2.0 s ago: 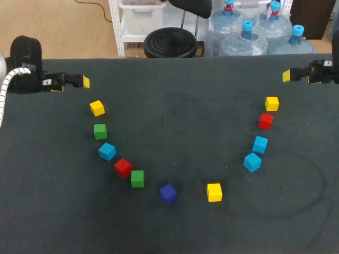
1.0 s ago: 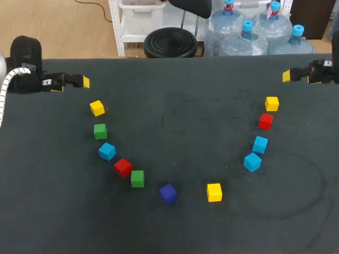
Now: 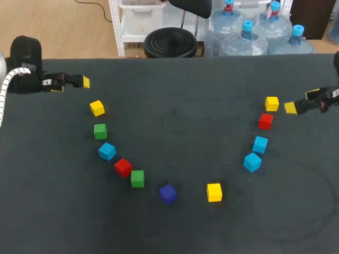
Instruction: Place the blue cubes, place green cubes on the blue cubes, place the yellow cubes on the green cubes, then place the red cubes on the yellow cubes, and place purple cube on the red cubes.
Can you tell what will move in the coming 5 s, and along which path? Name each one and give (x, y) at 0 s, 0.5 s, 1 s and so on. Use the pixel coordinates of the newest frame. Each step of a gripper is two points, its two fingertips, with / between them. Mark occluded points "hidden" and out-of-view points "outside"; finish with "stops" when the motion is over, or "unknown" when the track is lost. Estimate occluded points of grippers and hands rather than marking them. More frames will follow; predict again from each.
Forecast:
light blue cube: (253, 162) (253, 162) (253, 162) (253, 162) (253, 162) (253, 162) (255, 160) (258, 156) (266, 148) (276, 136) (284, 118)
robot's right gripper: (288, 108)/(308, 97) (280, 135)/(298, 118) (264, 165)/(282, 143) (260, 173)/(281, 152) (250, 177)/(274, 158) (247, 173)/(274, 156) (251, 166)/(267, 158) (256, 160)/(265, 155) (267, 151)/(275, 144) (278, 138)/(284, 130) (288, 119)/(291, 111)

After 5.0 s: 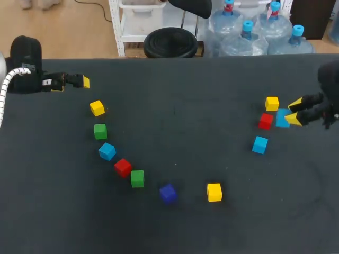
light blue cube: (284, 118) (272, 106) (248, 100) (225, 106) (202, 111) (184, 113) (178, 112) (180, 117) (179, 121) stops
robot's right gripper: (288, 119)/(291, 111) (278, 104)/(279, 95) (253, 100)/(252, 92) (225, 105)/(225, 97) (205, 111)/(207, 103) (189, 114)/(191, 105) (180, 114)/(182, 105) (183, 119)/(185, 110) (182, 123)/(184, 114) stops

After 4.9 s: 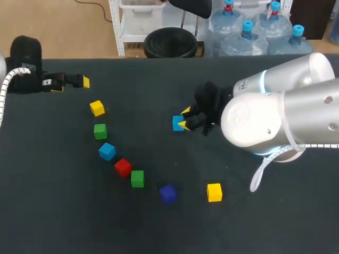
robot's right gripper: (181, 124)/(184, 116) (181, 124)/(184, 116) (182, 125)/(185, 117) (181, 128)/(186, 114) (183, 126)/(189, 110) (192, 121)/(193, 119) (188, 119)/(188, 119) (190, 118)/(190, 118) (198, 116)/(198, 116) (225, 115)/(225, 114) (247, 126)/(253, 110)

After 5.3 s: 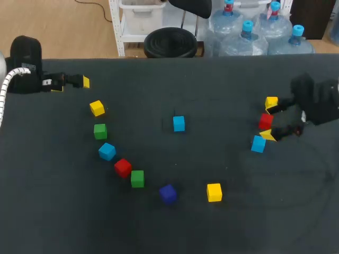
light blue cube: (258, 144) (258, 144) (258, 144) (258, 144) (259, 143) (256, 139) (247, 132) (239, 124) (219, 121) (204, 120) (200, 121)
robot's right gripper: (262, 135)/(268, 112) (270, 148)/(274, 125) (263, 155)/(267, 132) (257, 154)/(262, 133) (257, 152)/(261, 135) (260, 146)/(261, 138) (257, 135)/(257, 127) (241, 129)/(239, 120) (221, 125)/(219, 117) (206, 124)/(205, 116) (201, 125)/(200, 117)

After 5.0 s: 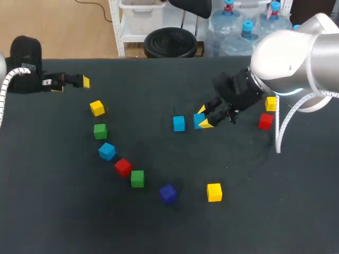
robot's right gripper: (201, 125)/(200, 117) (198, 126)/(196, 118) (197, 127)/(196, 119) (196, 128)/(196, 120) (196, 128)/(195, 120) (196, 128)/(195, 120) (196, 128)/(196, 120) (196, 128)/(195, 119) (196, 131)/(195, 114) (209, 120)/(211, 99) (232, 106)/(238, 89)

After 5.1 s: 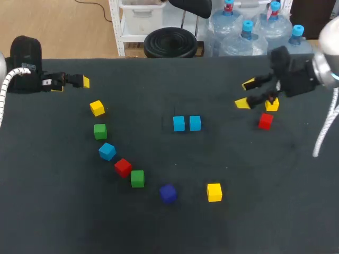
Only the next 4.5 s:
robot's left gripper: (62, 88)/(86, 85) (62, 88)/(86, 85) (62, 88)/(86, 85) (62, 87)/(87, 85) (68, 97)/(87, 109) (76, 106)/(81, 129) (85, 109)/(82, 134) (86, 109)/(81, 133) (100, 114)/(88, 140) (106, 126)/(89, 151)
robot's right gripper: (238, 104)/(245, 88) (267, 122)/(267, 98) (272, 124)/(271, 99) stops

